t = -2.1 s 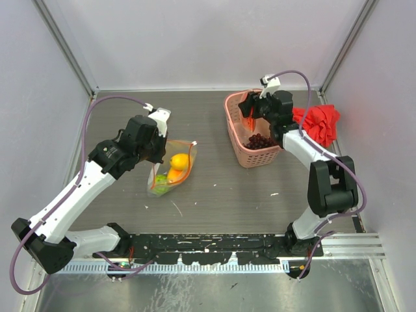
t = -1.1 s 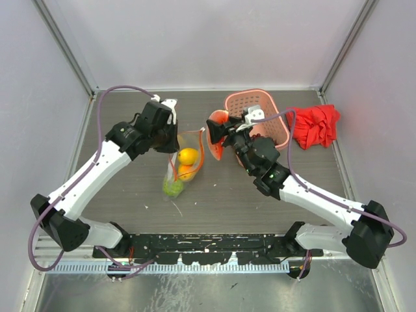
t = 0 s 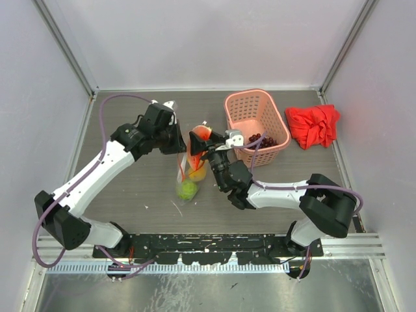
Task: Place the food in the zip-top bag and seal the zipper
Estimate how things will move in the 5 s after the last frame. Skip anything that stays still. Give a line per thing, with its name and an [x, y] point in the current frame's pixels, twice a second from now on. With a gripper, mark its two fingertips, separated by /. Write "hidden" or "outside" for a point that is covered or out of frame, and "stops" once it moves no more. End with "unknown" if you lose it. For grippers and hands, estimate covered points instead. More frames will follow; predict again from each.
clear zip-top bag with orange zipper: [192, 164] [190, 167] [188, 168] [187, 168] [186, 168] [185, 169] [184, 169] [183, 169] [183, 167] stops
watermelon slice: [198, 148] [193, 159] [191, 160] [189, 160] [187, 161] [185, 163] [183, 165] [181, 166] stops
orange fruit: [197, 172] [197, 174] [196, 175] [195, 175] [194, 175] [192, 176] [191, 176] [190, 177] [189, 176] stops
bumpy green fruit: [187, 190] [186, 191] [185, 192] [184, 193] [183, 193] [182, 193] stops
robot's left gripper: [187, 150]/[187, 149] [181, 150]/[182, 150] [180, 151]/[181, 151] [180, 153]/[180, 152] [179, 153]/[180, 152] [181, 154]/[182, 154] [176, 154]/[177, 154] [175, 155]/[176, 155] [175, 155]/[176, 155] [175, 155]/[176, 155] [168, 153]/[169, 153]
robot's right gripper: [191, 132]/[207, 129] [186, 146]/[201, 143] [182, 151]/[201, 149] [183, 152]/[200, 150] [181, 149]/[197, 149] [181, 155]/[197, 155] [174, 162]/[194, 159] [177, 164]/[197, 158] [179, 165]/[198, 155] [189, 158]/[203, 152] [191, 150]/[192, 150]

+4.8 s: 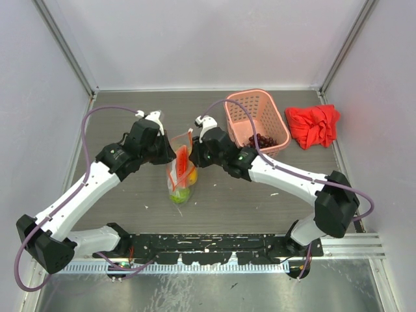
clear zip-top bag with orange zipper: [182, 167] [179, 165] [176, 163] [170, 162] [163, 162] [158, 168] [156, 169] [157, 169] [157, 169] [159, 169] [161, 170]
watermelon slice: [181, 167] [178, 169] [176, 170] [169, 171] [161, 171] [152, 174] [150, 174] [151, 174] [152, 175] stops
yellow lemon: hidden hidden [182, 151] [175, 152] [167, 153] [164, 158] [163, 159] [163, 159] [164, 159] [165, 159] [168, 160]
orange fruit: [189, 175] [188, 172] [186, 168] [179, 170] [171, 171] [164, 176] stops
bumpy green fruit: [180, 194] [179, 191] [177, 189] [170, 189] [163, 190] [150, 192] [146, 192] stops
bunch of dark red grapes: [261, 141] [261, 141] [261, 141] hidden hidden [261, 141] [261, 141] [262, 136] [264, 131] [258, 127] [236, 126]
robot's left gripper: [174, 155]/[175, 155] [156, 143]/[157, 143] [155, 151]/[156, 151] [148, 149]/[149, 149] [145, 151]/[146, 151] [144, 151]/[145, 152] [144, 151]/[145, 151] [144, 151]/[145, 151] [146, 151]/[147, 151] [152, 153]/[153, 153] [156, 154]/[157, 154]
robot's right gripper: [190, 158]/[194, 156] [194, 145]/[195, 145] [195, 147]/[196, 147] [193, 141]/[196, 140] [201, 141]/[208, 139] [249, 125]/[261, 123] [258, 138]/[272, 136] [263, 139]/[264, 139] [269, 119]/[270, 119] [265, 109]/[266, 109] [234, 107]/[235, 106]

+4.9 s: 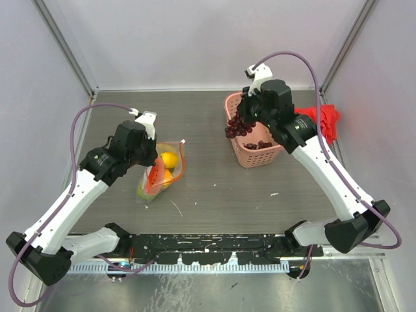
clear zip-top bag with orange zipper: [161, 170] [161, 171] [162, 171] [164, 172] [164, 173] [164, 174] [170, 173] [174, 173] [170, 177] stops
watermelon slice: [155, 175] [155, 176] [156, 176] [157, 178] [157, 178] [157, 179] [164, 180] [169, 180] [164, 180] stops
yellow lemon: [168, 160] [169, 161] [170, 161] [171, 162] hidden hidden [169, 157] [172, 158] [175, 162] [177, 167] [177, 167]
bumpy green fruit: [146, 191] [147, 191] [148, 191] [150, 192] [151, 193] [152, 194] [159, 195] [166, 198] [154, 194] [151, 192] [150, 192]
bunch of dark red grapes: [239, 125] [211, 133] [187, 142] [175, 158] [170, 171] [169, 172] [177, 166] [178, 167] [178, 176] [176, 182] [176, 182]
robot's left gripper: [155, 154]/[156, 154] [157, 155]/[158, 155] [158, 155]/[159, 155] [159, 155]/[160, 155] [160, 155]/[161, 156] [157, 156]/[158, 157] [163, 158]/[164, 158] [166, 159]/[167, 159] stops
robot's right gripper: [239, 107]/[240, 107] [204, 110]/[205, 109] [176, 116]/[177, 116] [166, 140]/[167, 140] [158, 154]/[158, 153] [154, 159]/[155, 158] [170, 150]/[171, 149] [163, 144]/[173, 140] [175, 149]/[185, 143] [194, 172]/[202, 168] [187, 179]/[195, 175]

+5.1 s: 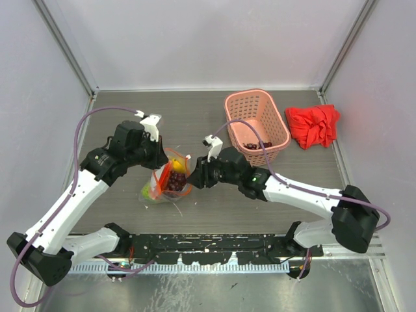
clear zip-top bag with orange zipper: [168, 177] [174, 172] [180, 167] [180, 169] [178, 170] stops
watermelon slice: [162, 179] [170, 176] [177, 173] [174, 173] [172, 174] stops
yellow lemon: [177, 167] [183, 160] [188, 154] [185, 157] [184, 159] stops
bumpy green fruit: [150, 192] [167, 193] [182, 194] [176, 195] [172, 196] [168, 196] stops
bunch of dark red grapes: [176, 182] [184, 176] [191, 170] [189, 171] [187, 173] stops
bunch of dark red grapes: [258, 146] hidden hidden hidden [258, 146] [258, 146] [258, 146] [259, 145] [260, 144] [258, 136] [256, 122]
robot's right gripper: [187, 180]/[193, 176] [189, 170]/[189, 170] [200, 150]/[200, 150] [202, 151]/[208, 148] [228, 129]/[240, 126] [250, 132]/[264, 131] [244, 151]/[260, 147] [247, 153]/[256, 151] [253, 147]/[255, 147] [257, 128]/[260, 127] [253, 110]/[257, 109]

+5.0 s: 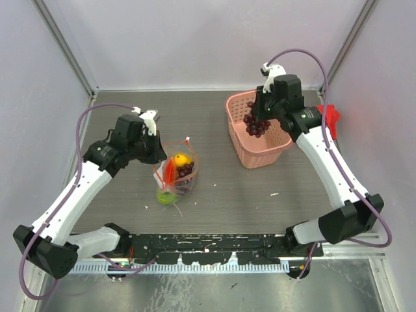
bunch of dark red grapes: [256, 122] [228, 122] [196, 133] [184, 147] [181, 159] [179, 168] [176, 174] [176, 175] [176, 175] [176, 175] [180, 168]
robot's right gripper: [253, 109]/[256, 109] [225, 106]/[228, 104] [187, 121]/[190, 119] [171, 135]/[173, 133] [176, 149]/[178, 147] [166, 164]/[168, 161] [166, 171]/[169, 166] [169, 168]/[177, 155] [186, 158]/[197, 149] [193, 165]/[195, 164] [189, 143]/[190, 143]

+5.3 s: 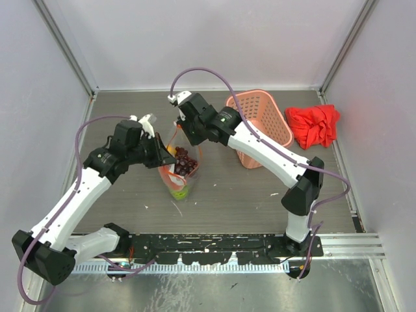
clear zip-top bag with orange zipper: [180, 163] [183, 170] [182, 170] [182, 170] [187, 168] [204, 166] [208, 164] stops
watermelon slice: [170, 175] [170, 177] [170, 177] [171, 177] [179, 176] hidden hidden hidden hidden hidden hidden
yellow lemon: [173, 151] [178, 156] [180, 157] [181, 156] [185, 155] [194, 154] [196, 153] [198, 153] [198, 154] [197, 155] [196, 156]
bumpy green fruit: [179, 190] [174, 194] [172, 194] [174, 194] [187, 195] [222, 181] [224, 179] stops
bunch of dark red grapes: [186, 166] [189, 171] [190, 172] [190, 173] [193, 175] [204, 165] [211, 161] stops
bunch of dark red grapes: [185, 162] [188, 167] [188, 168] [189, 168] [188, 168] [199, 168] [206, 163] [208, 162] [208, 162] stops
robot's left gripper: [175, 160]/[176, 160] [177, 159]/[177, 159] [177, 159]/[178, 159] [177, 159]/[178, 158] [178, 160]/[179, 159] [179, 158]/[183, 156] [160, 142]/[171, 141] [173, 142]/[183, 144] [188, 145]/[193, 153] [189, 143]/[192, 152] [182, 137]/[188, 154]
robot's right gripper: [190, 139]/[191, 138] [196, 153]/[210, 146] [207, 166]/[223, 164] [201, 168]/[208, 168] [199, 157]/[199, 157] [207, 148]/[207, 148] [218, 144]/[218, 144] [218, 145]/[218, 144] [217, 145]/[217, 144] [215, 145]/[215, 145] [213, 146]/[213, 145]

